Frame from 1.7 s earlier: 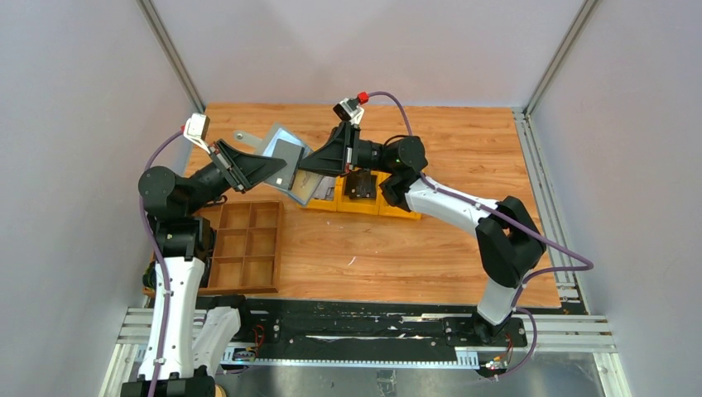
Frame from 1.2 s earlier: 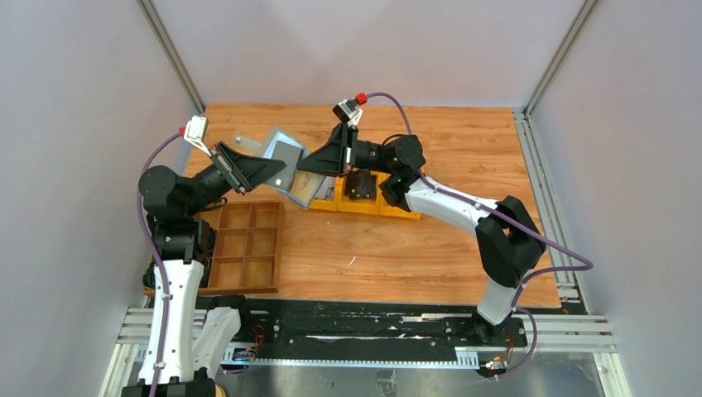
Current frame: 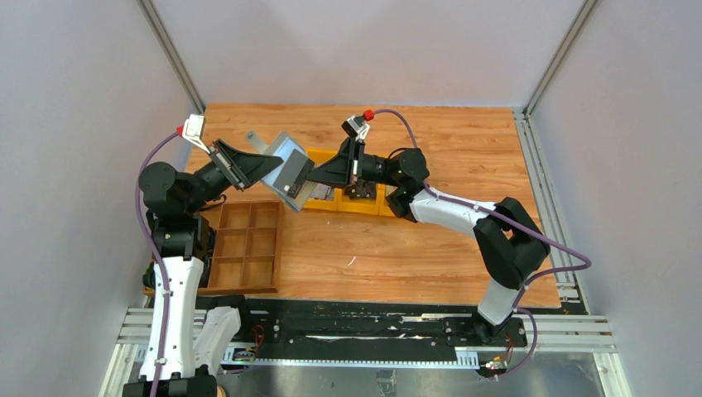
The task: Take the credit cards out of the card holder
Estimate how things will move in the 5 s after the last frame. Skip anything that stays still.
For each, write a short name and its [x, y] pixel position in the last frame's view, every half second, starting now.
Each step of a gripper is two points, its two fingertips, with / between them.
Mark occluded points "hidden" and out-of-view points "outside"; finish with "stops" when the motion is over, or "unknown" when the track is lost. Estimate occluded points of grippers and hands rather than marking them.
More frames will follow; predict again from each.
grey card holder with blue sleeves: [287, 170] [287, 169] [285, 167] [282, 164] [281, 162] [281, 160] [279, 159] [280, 158] [273, 153] [270, 161] [271, 169]
black credit card: [293, 173] [289, 170] [286, 167] [282, 163] [281, 159] [281, 158] [285, 160] [287, 158] [300, 159] [329, 160] [355, 168]
gold credit card: [303, 189] [303, 187] [301, 186] [297, 184] [297, 181] [298, 180] [296, 180] [297, 178] [288, 174] [283, 178] [281, 184]
robot's left gripper: [280, 157]/[280, 157] [274, 153]/[274, 153] [274, 153]/[274, 152] [273, 151]/[273, 150] [271, 147]/[271, 147] [270, 145]/[270, 145] [267, 143]/[267, 143] [267, 143]/[267, 143] [263, 139]/[263, 139] [255, 143]/[255, 143] [266, 158]/[267, 158]
robot's right gripper: [307, 175]/[307, 175] [305, 167]/[303, 169] [298, 172]/[295, 174] [290, 173]/[288, 175] [292, 167]/[290, 168] [287, 164]/[287, 164] [291, 167]/[290, 168] [290, 165]/[289, 165] [304, 167]/[304, 167] [341, 163]/[341, 163] [360, 175]/[360, 175]

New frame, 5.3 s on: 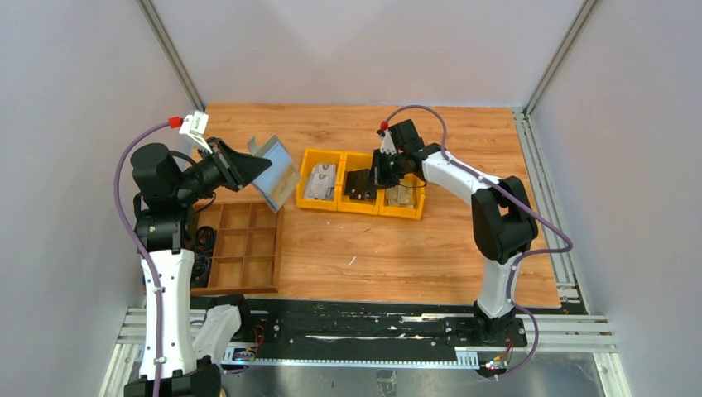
grey card holder with blue sleeves: [274, 172] [284, 177] [286, 188] [288, 200] [288, 209] [288, 212] [290, 212] [291, 202] [291, 191] [290, 198] [290, 201]
gold credit card: [285, 188] [295, 191] [295, 203] [295, 216] [295, 226] [296, 228] [296, 228] [295, 220] [291, 211] [289, 217] [288, 220]
robot's left gripper: [269, 159]/[269, 160] [277, 164]/[277, 164] [280, 168]/[280, 168] [283, 189]/[283, 189] [284, 198]/[284, 199] [285, 201]/[285, 201] [285, 201]/[285, 202] [281, 194]/[289, 212] [281, 187]/[283, 190] [282, 189]/[282, 189] [281, 195]/[286, 201]
robot's right gripper: [364, 188]/[364, 188] [355, 185]/[360, 186] [348, 163]/[365, 161] [317, 204]/[312, 183] [299, 211]/[297, 190] [301, 206]/[304, 180] [295, 209]/[293, 203] [298, 184]/[298, 184] [303, 181]/[303, 181] [302, 195]/[298, 181] [295, 207]/[294, 205]

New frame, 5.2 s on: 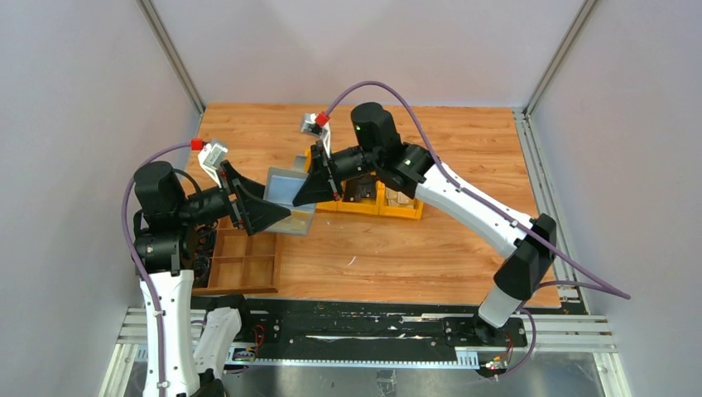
grey card holder with blue sleeves: [290, 201] [299, 166] [298, 166] [295, 166] [284, 174] [287, 183] [293, 187] stops
gold credit card: [288, 220] [291, 184] [285, 180] [282, 179] [273, 183] [278, 191] [283, 195] stops
robot's left gripper: [278, 192]/[289, 208] [281, 190]/[288, 200] [282, 183]/[285, 191] [282, 183]/[283, 184] [267, 180]/[270, 180] [277, 194]/[279, 195] [283, 198]/[284, 199] [283, 199]/[285, 200] [283, 199]/[284, 200] [283, 199]/[287, 202] [286, 203]/[287, 206]
robot's right gripper: [294, 201]/[294, 201] [310, 165]/[310, 165] [308, 168]/[308, 168] [304, 168]/[303, 168] [334, 149]/[342, 145] [300, 193]/[301, 188] [298, 199]/[299, 196] [299, 198]/[299, 195] [297, 199]/[298, 195] [290, 196]/[290, 196] [295, 193]/[295, 193]

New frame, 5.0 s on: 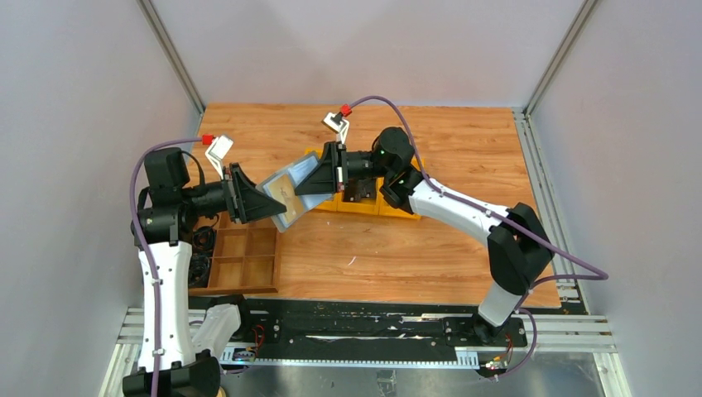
robot's right gripper: [294, 193]/[294, 193] [299, 194]/[297, 193] [297, 198]/[296, 196] [300, 199]/[296, 197] [299, 204]/[298, 201] [300, 207]/[299, 207] [306, 210]/[306, 210] [309, 211]/[309, 208] [307, 200]/[307, 196] [304, 197]/[303, 195] [303, 195]/[303, 195]

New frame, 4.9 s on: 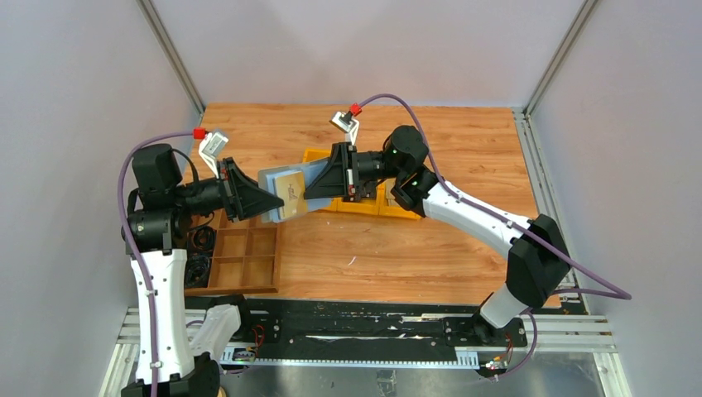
grey card holder with blue sleeves: [295, 191] [297, 191] [297, 191] [297, 190] [295, 188] [291, 181] [282, 170] [284, 174] [288, 178] [291, 182] [298, 192]
gold credit card: [292, 195] [294, 194] [297, 193] [296, 192] [300, 189] [322, 180] [377, 160] [401, 184] [400, 190] stops
robot's left gripper: [283, 197]/[284, 199] [283, 196]/[284, 198] [283, 196]/[284, 198] [283, 195]/[284, 197] [282, 193]/[283, 194] [279, 183]/[280, 184] [273, 174]/[275, 174] [274, 179]/[276, 179] [276, 182]/[278, 182] [279, 185]/[280, 186] [284, 195]/[284, 196]
robot's right gripper: [303, 195]/[303, 195] [308, 194]/[308, 194] [312, 194]/[312, 193] [305, 192]/[304, 190] [305, 189]/[305, 189] [330, 178]/[330, 178] [390, 158]/[390, 158] [406, 181]/[406, 181] [406, 182]/[408, 183] [363, 155]/[377, 152] [326, 172]/[323, 162]

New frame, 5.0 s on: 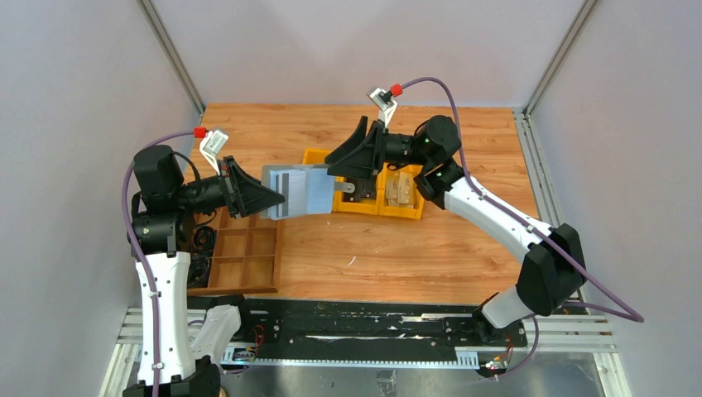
grey card holder with blue sleeves: [298, 192] [300, 197] [301, 200] [300, 199] [300, 198] [295, 196] [292, 196] [290, 193] [286, 184] [283, 176] [281, 176]
robot's left gripper: [283, 194]/[284, 196] [285, 199]/[285, 200] [285, 200]/[285, 202] [281, 192]/[282, 193] [281, 194]/[284, 199] [276, 187]/[281, 191] [284, 195]/[286, 199] [282, 188]/[283, 189] [276, 177]/[278, 177] stops
robot's right gripper: [327, 170]/[324, 160] [322, 190]/[324, 174] [319, 201]/[315, 182] [302, 194]/[302, 194] [302, 194]/[302, 194] [301, 193]/[301, 193] [299, 198]/[299, 198] [334, 168]/[336, 157] [314, 172]/[314, 165] [294, 183]/[293, 181] [285, 186]/[284, 186]

